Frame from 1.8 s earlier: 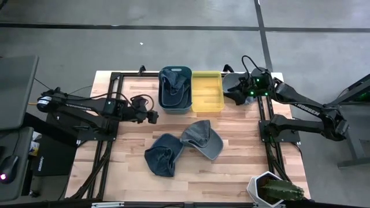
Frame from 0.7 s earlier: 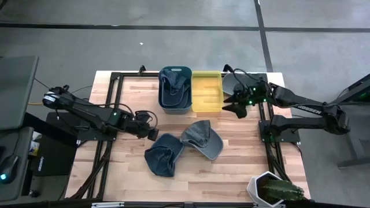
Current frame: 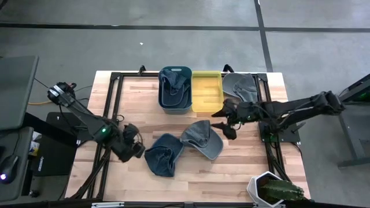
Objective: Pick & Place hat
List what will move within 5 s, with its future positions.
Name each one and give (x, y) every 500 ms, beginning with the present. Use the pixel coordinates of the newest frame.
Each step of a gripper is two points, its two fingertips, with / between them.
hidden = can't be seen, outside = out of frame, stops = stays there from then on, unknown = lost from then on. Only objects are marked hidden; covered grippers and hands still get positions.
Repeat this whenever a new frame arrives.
dark blue denim cap: (164, 155) (164, 155) (164, 155) (164, 155) (164, 155) (164, 150) (162, 144) (164, 132) (165, 123) (172, 118) (171, 103)
robot's left gripper: (136, 141)/(144, 146) (133, 146)/(140, 151) (136, 150)/(143, 155) (136, 150)/(143, 155) (136, 150)/(143, 155) (136, 150)/(143, 155) (136, 150)/(143, 155) (139, 146)/(145, 151) (141, 146)/(147, 149) (144, 141)/(149, 142) (150, 129)/(154, 127)
robot's right gripper: (210, 126)/(211, 117) (198, 146)/(197, 137) (188, 155)/(185, 147) (180, 160)/(176, 152) (178, 155)/(176, 149) (177, 154)/(177, 154) (173, 152)/(173, 152) (177, 138)/(177, 138) (175, 137)/(175, 136) (180, 130)/(180, 130) (179, 116)/(179, 116)

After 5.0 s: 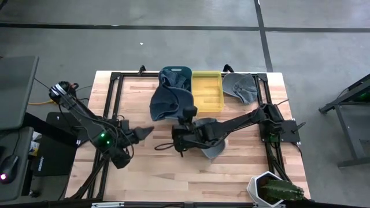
dark blue denim cap: (171, 103) (171, 95) (168, 92) (166, 92) (166, 93) (165, 93) (165, 93) (170, 92) (177, 92) (182, 91) (183, 92)
robot's left gripper: (150, 129)/(154, 127) (155, 113)/(157, 108) (158, 105)/(159, 98) (161, 103)/(163, 96) (163, 100)/(163, 100) (162, 100)/(162, 100) (162, 99)/(162, 99) (168, 99)/(168, 99) (176, 95)/(176, 95) stops
robot's right gripper: (179, 116)/(179, 116) (178, 108)/(178, 108) (175, 107)/(175, 107) (172, 107)/(172, 107) (172, 108)/(172, 108) (173, 108)/(173, 107) (173, 114)/(173, 108) (187, 113)/(188, 104) (195, 89)/(198, 82) (191, 87)/(194, 82) (185, 88)/(188, 84)

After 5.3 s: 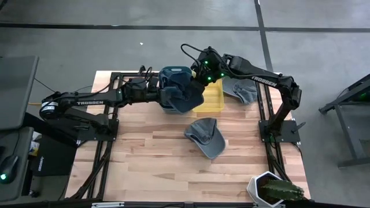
dark blue denim cap: (183, 92) (183, 91) (187, 89) (189, 83) (182, 75) (177, 81) (174, 86) (172, 88) stops
robot's left gripper: (177, 93)/(177, 93) (177, 91)/(177, 91) (173, 84)/(177, 86) (160, 67)/(170, 70) (142, 61)/(151, 65) (143, 60)/(150, 65) (140, 60)/(147, 65) (141, 60)/(147, 65) stops
robot's right gripper: (187, 88)/(188, 85) (188, 86)/(188, 86) (191, 83)/(191, 83) (197, 75)/(197, 75) (188, 69)/(188, 69) (173, 74)/(173, 74) (180, 81)/(181, 81) (177, 87)/(177, 87) (175, 88)/(179, 88) (173, 91)/(178, 90) (182, 86)/(187, 84)

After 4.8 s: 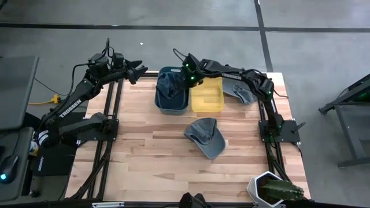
robot's left gripper: (143, 62)/(148, 68) (143, 62)/(148, 67) (143, 63)/(148, 67) (142, 71)/(147, 76) (137, 84)/(140, 87) (134, 87)/(135, 91) (139, 96)/(139, 100) (152, 106)/(154, 111) (163, 113)/(166, 119) stops
robot's right gripper: (177, 89)/(182, 88) (194, 85)/(200, 82) (200, 96)/(206, 91) (203, 103)/(209, 98) (197, 107)/(202, 102) (194, 122)/(199, 116) (213, 132)/(219, 129) (217, 126)/(223, 123) (212, 125)/(218, 122) (210, 125)/(217, 122) (208, 127)/(215, 124)

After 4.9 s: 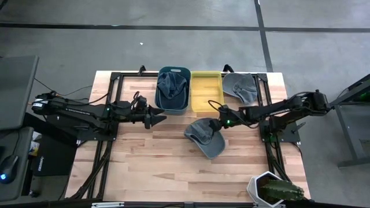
gray denim cap: (205, 138) (205, 138) (205, 138) (205, 138) (205, 127) (206, 105) (209, 86) (207, 84) (205, 88) (205, 90) (207, 91)
robot's left gripper: (164, 111)/(167, 117) (165, 111)/(167, 117) (165, 112)/(167, 118) (165, 113)/(167, 119) (165, 114)/(167, 119) (165, 112)/(167, 118) (164, 105)/(167, 112) (160, 96)/(165, 103) stops
robot's right gripper: (208, 126)/(215, 124) (207, 131)/(213, 128) (207, 135)/(211, 134) (209, 139)/(209, 138) (209, 131)/(210, 131) (214, 103)/(214, 103) (218, 84)/(219, 84) (212, 81)/(213, 81) (210, 88)/(211, 88) (208, 87)/(213, 87) (213, 83)/(219, 83)

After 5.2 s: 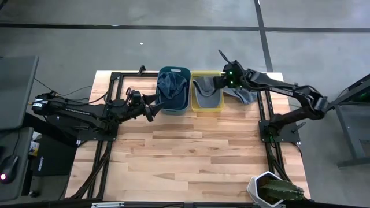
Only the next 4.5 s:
robot's right gripper: (216, 82)/(222, 81) (214, 91)/(219, 87) (222, 105)/(227, 99) (232, 105)/(236, 99) (235, 100)/(239, 94) (234, 99)/(239, 93) (235, 98)/(240, 93) (235, 100)/(239, 94) (237, 104)/(241, 99) (236, 104)/(239, 100)

